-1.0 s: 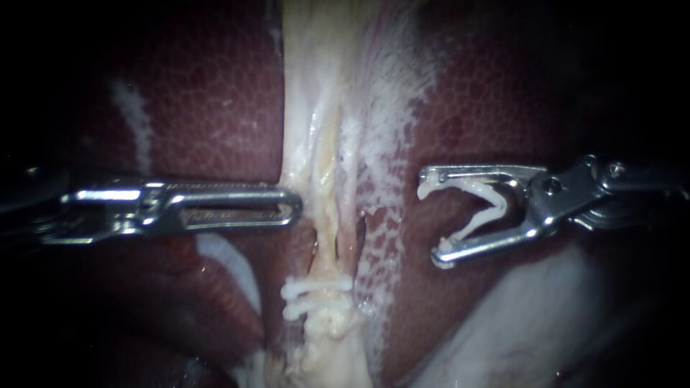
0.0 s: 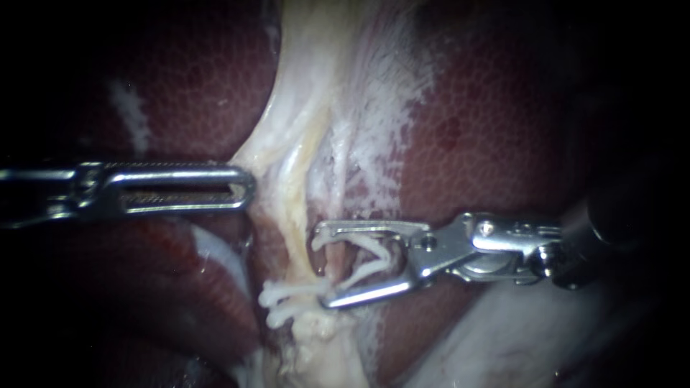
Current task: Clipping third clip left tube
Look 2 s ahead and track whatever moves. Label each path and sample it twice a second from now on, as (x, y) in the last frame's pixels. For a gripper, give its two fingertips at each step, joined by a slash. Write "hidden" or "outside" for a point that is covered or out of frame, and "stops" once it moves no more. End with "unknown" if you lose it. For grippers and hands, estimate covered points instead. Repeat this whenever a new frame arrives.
white surgical clip: (356, 261) (330, 278) (311, 279) (300, 255) (292, 236)
right gripper: (316, 228)/(322, 304) (291, 247)/(301, 325) (272, 248)/(283, 328) (262, 224)/(270, 304) (254, 205)/(260, 285)

